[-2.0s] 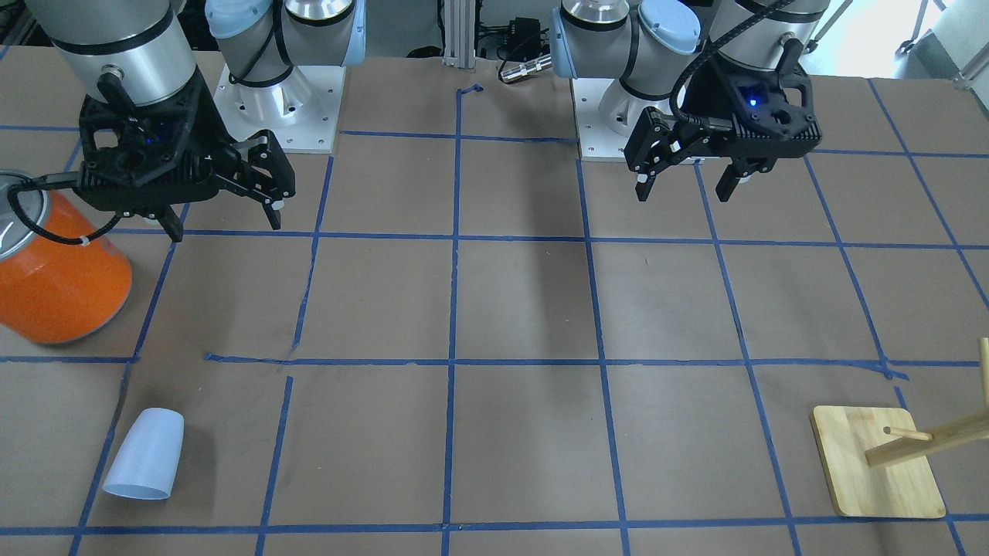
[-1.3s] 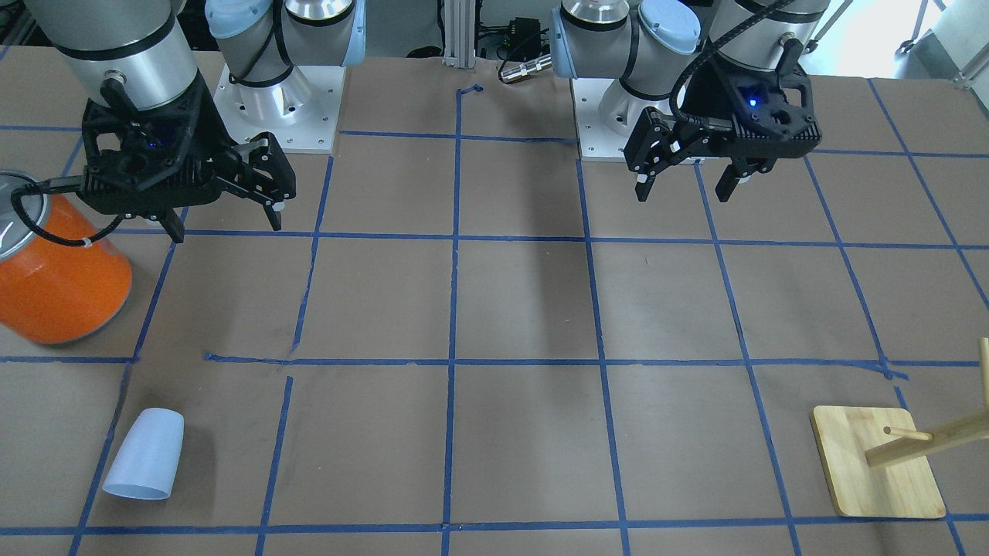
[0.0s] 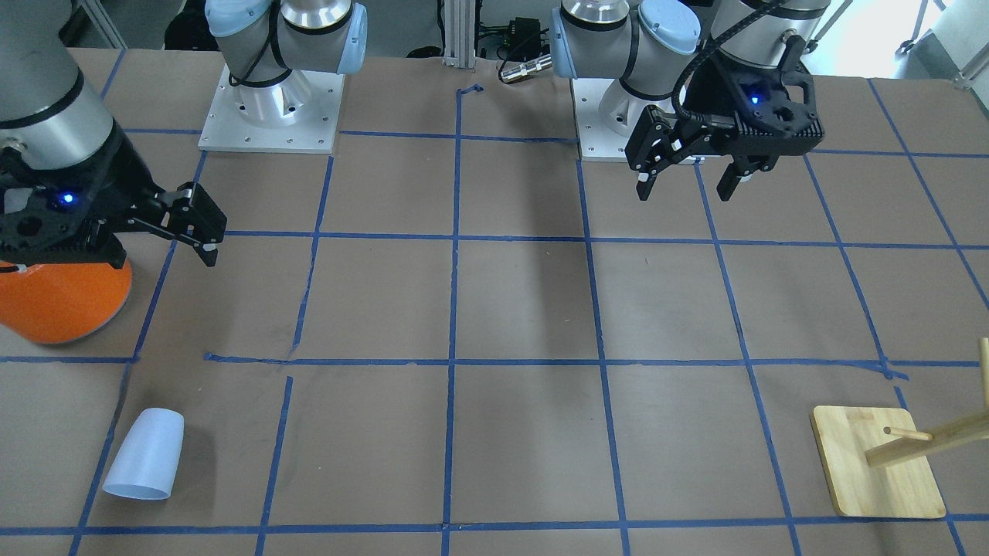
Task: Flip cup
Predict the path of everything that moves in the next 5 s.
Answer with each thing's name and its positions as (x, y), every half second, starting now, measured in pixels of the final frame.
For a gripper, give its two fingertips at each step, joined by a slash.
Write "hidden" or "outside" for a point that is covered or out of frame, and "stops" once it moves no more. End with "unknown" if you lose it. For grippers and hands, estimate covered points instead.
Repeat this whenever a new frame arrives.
light blue cup: (145, 454) (145, 454) (145, 454) (145, 454) (145, 454) (154, 456) (185, 464) (217, 471) (259, 474) (344, 461) (413, 447)
robot's right gripper: (209, 266)/(126, 268) (188, 336)/(109, 333) (170, 408)/(97, 400) (182, 439)/(115, 429) (187, 455)/(123, 443) (182, 469)/(119, 457) (168, 482)/(112, 471) (196, 482)/(137, 477) (299, 466)/(239, 481) (384, 446)/(336, 476) (440, 431)/(407, 469)

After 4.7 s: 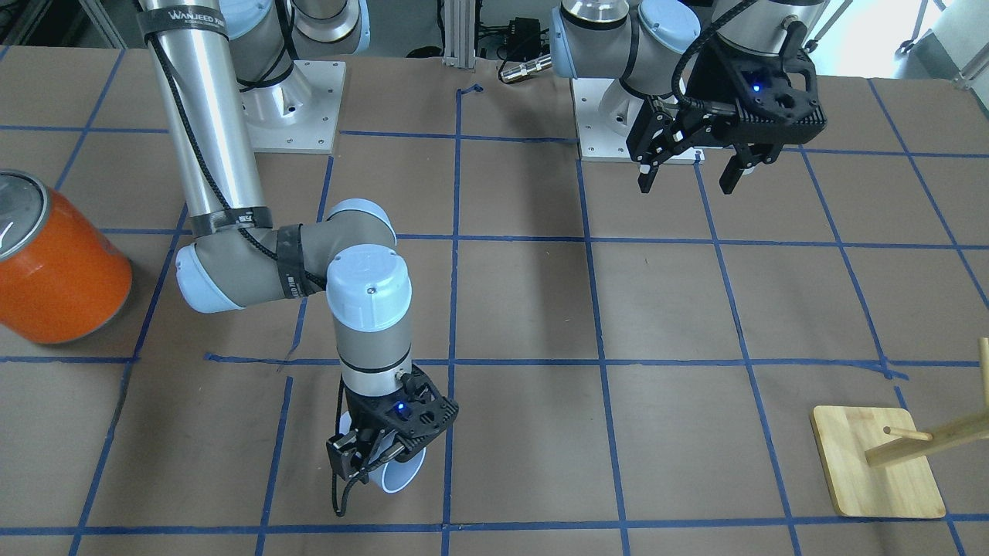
light blue cup: (385, 454) (439, 440) (478, 423) (507, 406) (524, 398) (537, 388) (551, 389) stops
robot's left gripper: (719, 190)/(645, 190) (719, 190)/(645, 190) (720, 188)/(646, 188) (717, 191)/(643, 190) (718, 191)/(644, 190) (718, 191)/(644, 190) (719, 190)/(645, 190) (720, 190)/(645, 190) (720, 190)/(645, 190) (721, 188)/(646, 187) (735, 210)/(662, 212)
robot's right gripper: (409, 438)/(367, 473) (466, 424)/(440, 464) (498, 409)/(483, 450) (522, 392)/(512, 432) (538, 384)/(530, 423) (552, 372)/(546, 412) (559, 363)/(551, 410) (553, 367)/(539, 414) (479, 378)/(447, 429) (293, 401)/(220, 442) (175, 327)/(87, 335)

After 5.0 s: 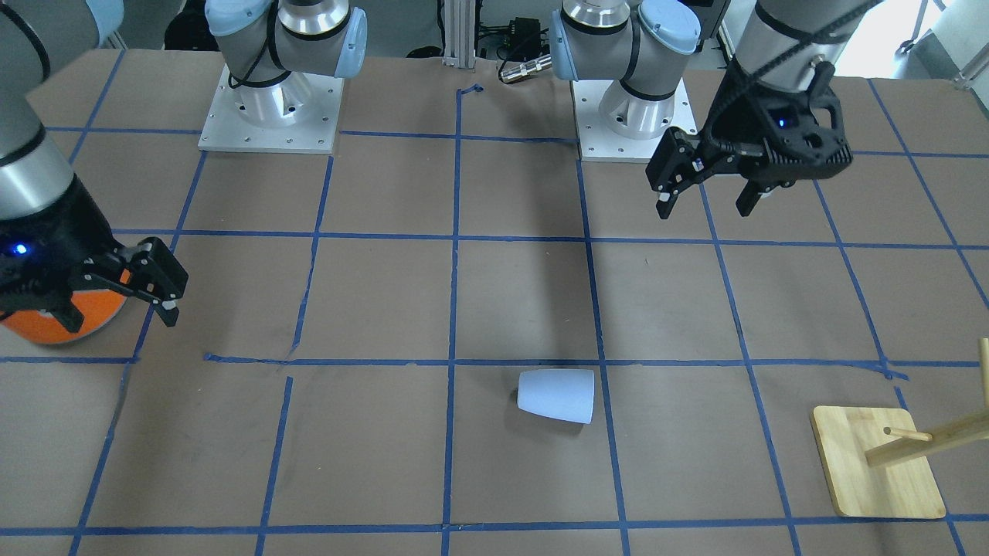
light blue cup: (556, 392) (556, 392) (556, 392) (555, 393) (551, 395) (579, 411) (700, 463) (724, 467) (729, 464) (717, 460) (717, 460)
robot's left gripper: (736, 213)/(662, 215) (689, 323)/(625, 321) (629, 388)/(577, 374) (565, 395)/(528, 381) (534, 391)/(524, 389) (564, 410)/(562, 410) (690, 468)/(686, 468) (714, 476)/(710, 476) (711, 461)/(695, 459) (737, 406)/(669, 399) (754, 285)/(672, 276)
robot's right gripper: (174, 323)/(85, 330) (161, 239)/(76, 231) (184, 230)/(108, 217) (238, 236)/(165, 228) (260, 230)/(182, 223) (259, 223)/(180, 216) stops

